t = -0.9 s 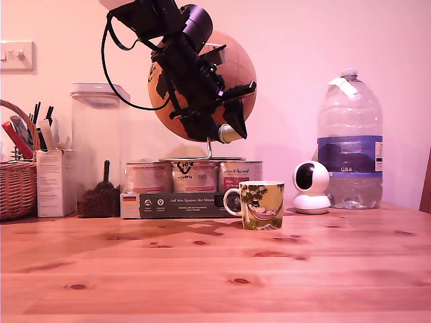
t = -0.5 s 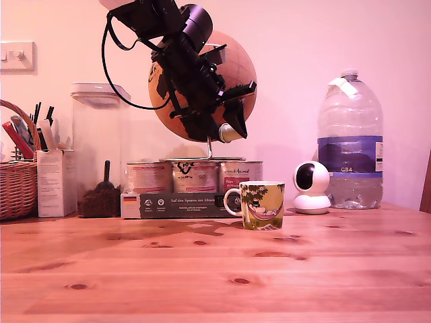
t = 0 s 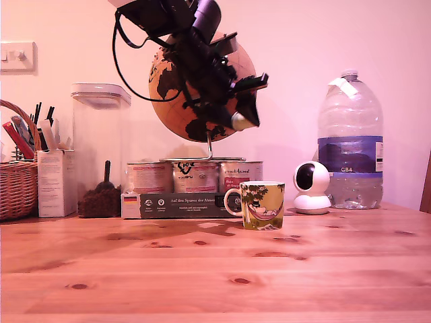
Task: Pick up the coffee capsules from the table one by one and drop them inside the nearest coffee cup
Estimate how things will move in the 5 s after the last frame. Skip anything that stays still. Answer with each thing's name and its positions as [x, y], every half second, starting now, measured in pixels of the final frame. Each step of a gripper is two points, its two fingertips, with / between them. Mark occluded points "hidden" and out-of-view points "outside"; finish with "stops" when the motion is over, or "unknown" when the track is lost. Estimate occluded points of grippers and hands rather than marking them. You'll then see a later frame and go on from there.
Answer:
silver coffee capsule: [242, 120] [259, 128] [258, 136] [255, 146] [254, 143] [254, 166] [254, 172] hidden hidden hidden hidden
gripper: [239, 129]/[258, 125] [255, 135]/[274, 132] [256, 143]/[275, 140] [252, 153]/[271, 149] [251, 146]/[271, 140] [248, 183]/[269, 180] [249, 180]/[269, 177] [248, 177]/[273, 173] [246, 176]/[281, 171] [257, 158]/[270, 158] [252, 82]/[252, 82]

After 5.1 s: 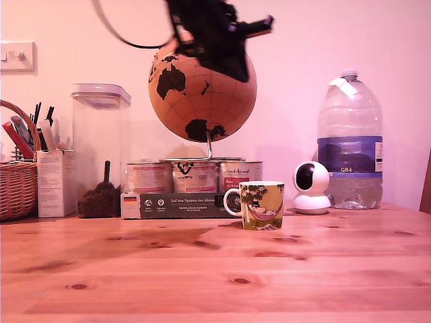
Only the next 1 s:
gripper: [244, 80]/[245, 80] [173, 100]/[173, 100] [116, 124]/[116, 124]

